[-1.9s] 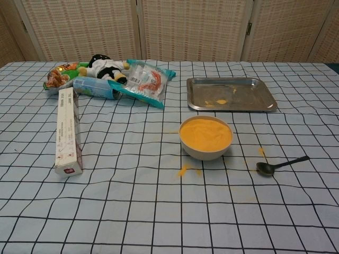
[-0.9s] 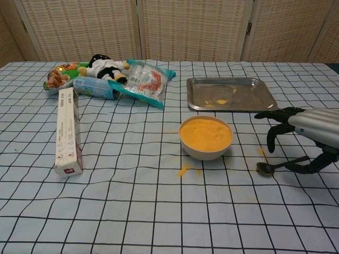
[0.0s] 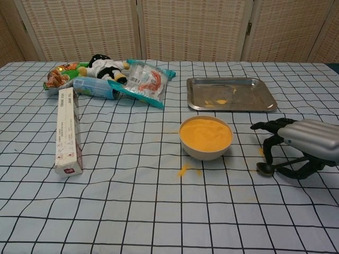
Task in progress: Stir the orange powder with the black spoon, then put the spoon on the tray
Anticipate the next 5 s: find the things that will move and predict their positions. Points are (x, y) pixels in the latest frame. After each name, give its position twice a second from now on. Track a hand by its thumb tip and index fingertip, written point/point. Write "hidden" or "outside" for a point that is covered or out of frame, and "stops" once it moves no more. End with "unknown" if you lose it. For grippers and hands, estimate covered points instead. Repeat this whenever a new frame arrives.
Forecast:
black spoon: (280, 166) (280, 166) (281, 166) (283, 160) (263, 125) (225, 119) (208, 126) (206, 128) stops
five-fingered robot hand: (277, 169)/(269, 164) (278, 170)/(272, 165) (276, 169)/(274, 165) (278, 164)/(276, 160) (259, 127)/(257, 123) (221, 121)/(219, 118) (209, 123)/(200, 116) (222, 112)/(214, 106) (225, 108)/(219, 104) (227, 109)/(222, 106) (228, 110)/(225, 109)

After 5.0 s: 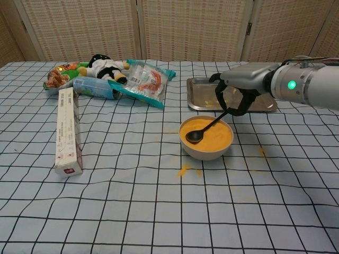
black spoon: (205, 129) (206, 129) (205, 126) (208, 128) (208, 128) (208, 128) (206, 125) (205, 121) (206, 112) (207, 110) (212, 119)
five-fingered robot hand: (228, 110)/(225, 109) (228, 111)/(225, 110) (229, 113)/(227, 111) (231, 113)/(229, 111) (230, 113)/(228, 111) (230, 114)/(228, 112) (228, 112)/(226, 111) (229, 110)/(227, 108) (228, 99)/(227, 97) (230, 95)/(228, 92) (235, 100)/(232, 98)

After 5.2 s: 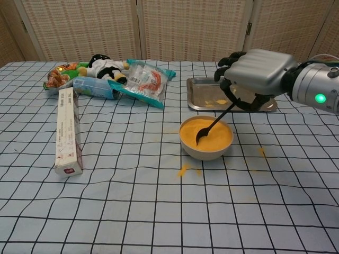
black spoon: (214, 123) (210, 115) (204, 111) (207, 118) (214, 120) (221, 119) (219, 123) (212, 117) (217, 115) (223, 122) (213, 120)
five-fingered robot hand: (237, 104)/(235, 101) (233, 96)/(231, 94) (226, 94)/(223, 92) (230, 101)/(227, 98) (239, 102)/(236, 99) (243, 100)/(241, 97) (241, 104)/(238, 102) (233, 99)/(231, 97) (240, 98)/(238, 95) (244, 102)/(241, 100) (232, 101)/(229, 99)

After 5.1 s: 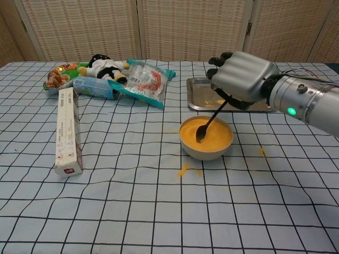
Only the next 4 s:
black spoon: (211, 120) (210, 105) (210, 107) (213, 115) (224, 111) (219, 97) (216, 96) stops
five-fingered robot hand: (229, 101)/(227, 98) (232, 90)/(230, 86) (233, 91)/(231, 89) (235, 96)/(232, 94) (247, 93)/(245, 90) (244, 84)/(241, 80) (242, 87)/(237, 76) (241, 94)/(234, 74) (253, 85)/(241, 49)

